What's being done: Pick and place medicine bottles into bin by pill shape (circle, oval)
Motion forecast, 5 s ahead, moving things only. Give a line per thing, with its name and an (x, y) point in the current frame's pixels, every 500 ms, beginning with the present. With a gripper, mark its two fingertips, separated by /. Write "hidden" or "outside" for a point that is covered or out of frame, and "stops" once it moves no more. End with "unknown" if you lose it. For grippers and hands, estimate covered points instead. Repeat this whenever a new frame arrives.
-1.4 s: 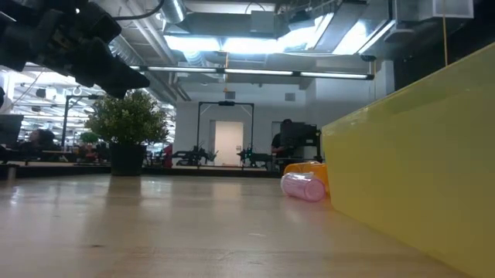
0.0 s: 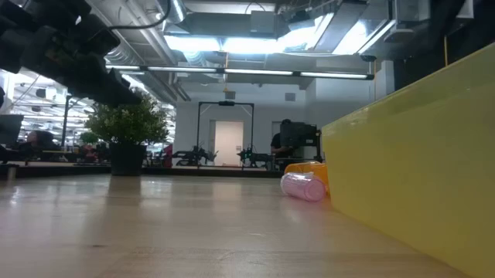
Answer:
small cream bottle: hidden hidden hidden hidden hidden hidden hidden hidden (310, 134) (404, 43) hidden
robot's right gripper: (434, 48)/(466, 58) (389, 58)/(416, 68) (362, 70)/(386, 79) (316, 104)/(326, 112) (325, 124)/(333, 129) (302, 149)/(321, 157) (289, 166)/(311, 172) (293, 185)/(312, 188) (317, 136)/(324, 138) (404, 12)/(413, 20) outside

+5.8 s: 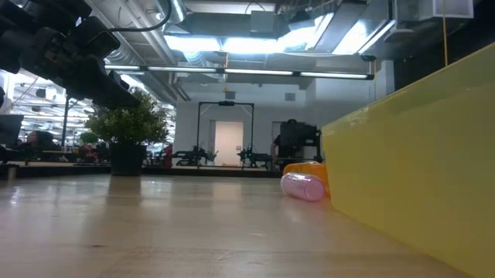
pink medicine bottle: (302, 187) (302, 187) (302, 187) (302, 187) (302, 187) (302, 187) (307, 188) (310, 187) stops
robot's right gripper: outside outside/(459, 8) outside/(385, 22) (341, 3)/(364, 28) (280, 64)/(306, 88) (271, 140)/(299, 151) (275, 179)/(301, 185) (284, 186)/(303, 189) (279, 170)/(291, 173) (272, 127)/(286, 132) (270, 128)/(283, 133)

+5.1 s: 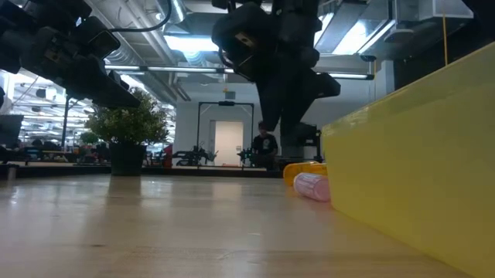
pink medicine bottle: (313, 187) (313, 187) (303, 187) (300, 187) (302, 188) (337, 88) hidden hidden hidden hidden hidden
robot's right gripper: (270, 127)/(284, 133) (264, 132)/(300, 142) (284, 177)/(318, 176) (286, 195)/(315, 192) (289, 197)/(308, 194) (326, 111)/(334, 111) outside outside outside outside (388, 44)/(413, 63)

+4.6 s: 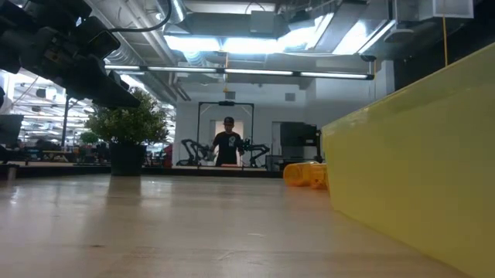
orange pill bottle with white cap: (328, 177) (328, 177) (328, 177) (328, 177) (328, 177) (328, 166) (328, 114) (355, 48) (413, 20) (442, 41) hidden
robot's right gripper: outside (379, 50)/(402, 67) (329, 63)/(354, 80) (306, 93)/(321, 108) (321, 155)/(326, 154) (327, 183)/(333, 178) (324, 161)/(333, 164) (328, 35)/(335, 59) outside/(413, 40) (399, 32)/(425, 83) (370, 40)/(394, 88)

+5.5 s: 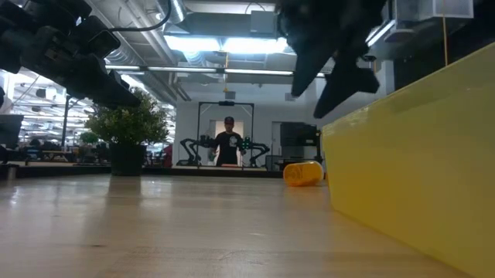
orange pill bottle with white cap: (304, 174) (304, 174) (304, 174) (310, 174) (317, 174) (322, 171) (319, 143) (339, 96) (406, 44) (447, 24) (448, 23)
robot's right gripper: (295, 93)/(317, 114) (277, 109)/(301, 121) (287, 119)/(292, 121) (301, 150)/(295, 150) (313, 179)/(303, 176) (319, 185)/(322, 183) (318, 179)/(324, 180) (305, 90)/(317, 105) (384, 38)/(406, 68) (411, 21)/(446, 59) (413, 19)/(448, 59)

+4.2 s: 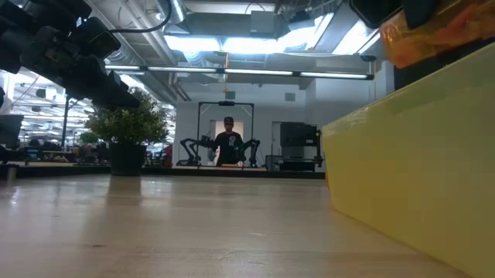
robot's right gripper: (413, 26)/(442, 58) (411, 20)/(446, 60) (416, 18)/(446, 60) (413, 14)/(448, 64) (388, 24)/(428, 71) (316, 41)/(349, 72) (365, 84)/(386, 94) (355, 115)/(356, 121) (360, 165)/(357, 162) (342, 184)/(347, 180) (340, 183)/(350, 180)

